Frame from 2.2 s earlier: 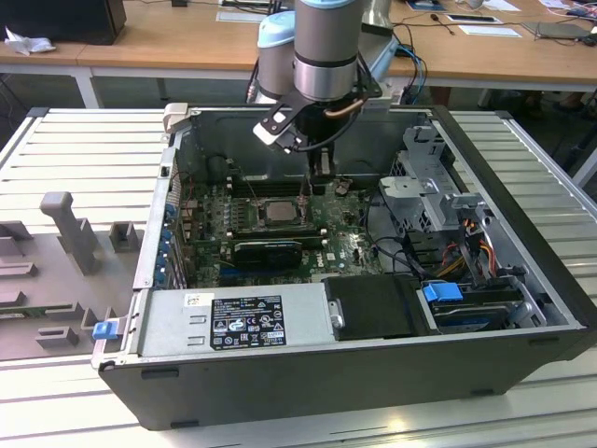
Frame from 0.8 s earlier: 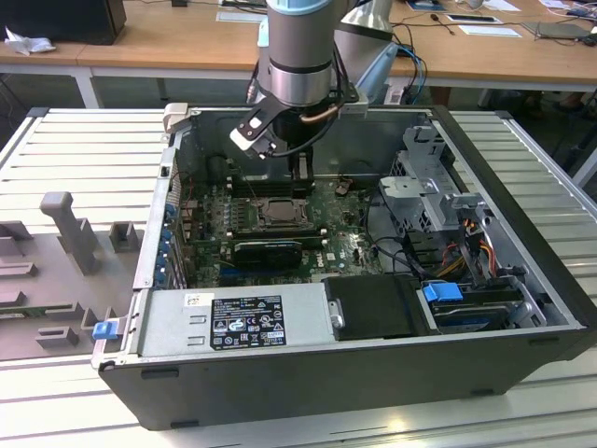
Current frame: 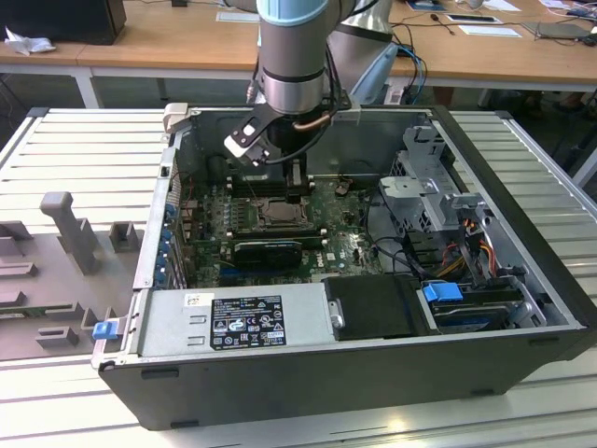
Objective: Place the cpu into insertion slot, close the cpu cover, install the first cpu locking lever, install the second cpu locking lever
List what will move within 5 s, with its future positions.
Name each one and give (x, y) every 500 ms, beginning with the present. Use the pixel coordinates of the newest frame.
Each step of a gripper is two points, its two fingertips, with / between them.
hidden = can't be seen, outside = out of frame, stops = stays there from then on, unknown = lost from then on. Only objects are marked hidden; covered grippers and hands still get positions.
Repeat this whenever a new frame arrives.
gripper: (294, 203)/(294, 203) (288, 204)/(288, 203) (285, 204)/(285, 204) (282, 204)/(282, 204) (278, 204)/(278, 204) (277, 202)/(277, 202) (277, 201)/(277, 201) (277, 200)/(277, 200) (277, 198)/(277, 198) stops

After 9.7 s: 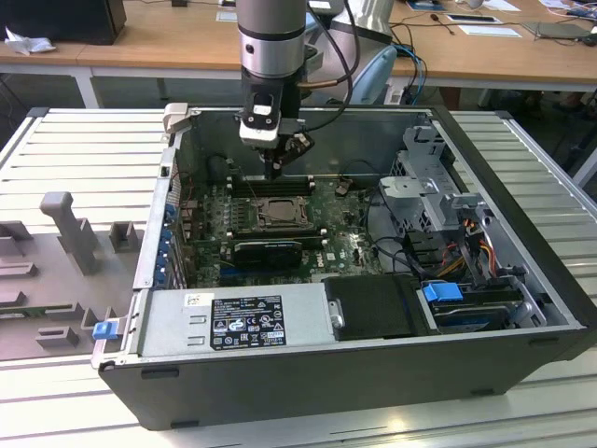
gripper: (273, 178)/(273, 178) (272, 178)/(272, 178) (271, 178)/(271, 178) (271, 178)/(270, 178) (270, 178)/(270, 178) (269, 178)/(269, 178) (268, 178)/(268, 178) (265, 178)/(265, 178) (258, 179)/(258, 179) (252, 179)/(251, 179) (245, 179)/(245, 179)

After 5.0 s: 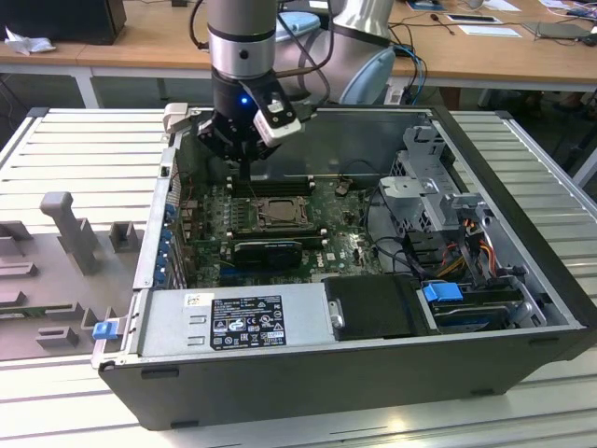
metal CPU locking lever: (250, 186) (250, 186) (250, 186) (250, 186) (253, 185) (256, 185) (258, 185) (266, 187) (276, 189) stops
gripper: (245, 179)/(245, 179) (236, 181)/(235, 181) (234, 179)/(234, 179) (235, 175)/(235, 175) (238, 175)/(237, 175) (244, 175)/(244, 175) (251, 176)/(251, 176) (265, 176)/(264, 176) (268, 175)/(267, 175) (269, 179)/(269, 179) (273, 181)/(273, 181)

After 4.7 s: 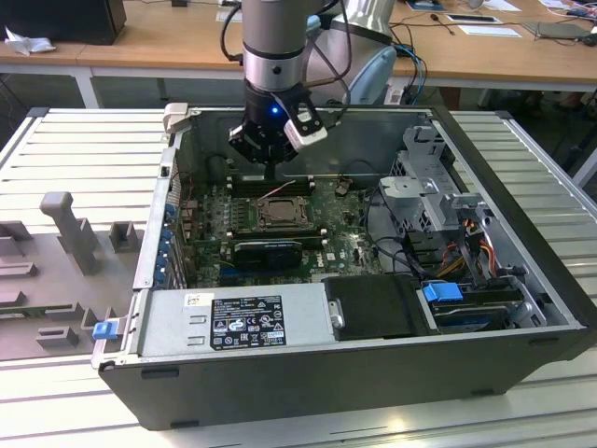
gripper: (270, 179)/(270, 179) (275, 182)/(275, 182) (279, 186)/(278, 186) (280, 186)/(280, 186) (283, 188)/(283, 188) (285, 189)/(285, 189) (286, 190)/(285, 190) (286, 192)/(286, 192) stops

